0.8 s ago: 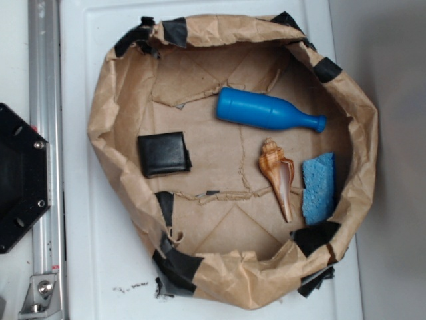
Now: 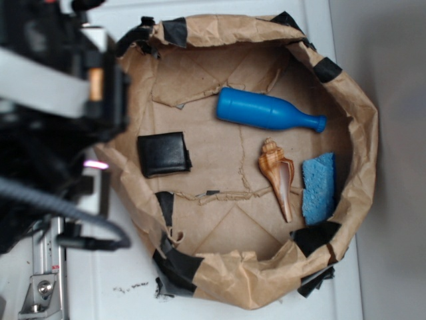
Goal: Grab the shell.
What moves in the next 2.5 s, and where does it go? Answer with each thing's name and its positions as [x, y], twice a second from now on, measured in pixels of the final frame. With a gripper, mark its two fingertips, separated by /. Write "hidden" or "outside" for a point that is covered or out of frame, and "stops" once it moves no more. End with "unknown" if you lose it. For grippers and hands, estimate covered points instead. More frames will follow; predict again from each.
black robot gripper: [43, 107]/[97, 123] [122, 120]/[176, 136] [201, 133]/[255, 149] [254, 152]/[299, 167] [256, 171]/[280, 179] [244, 179]/[271, 187]

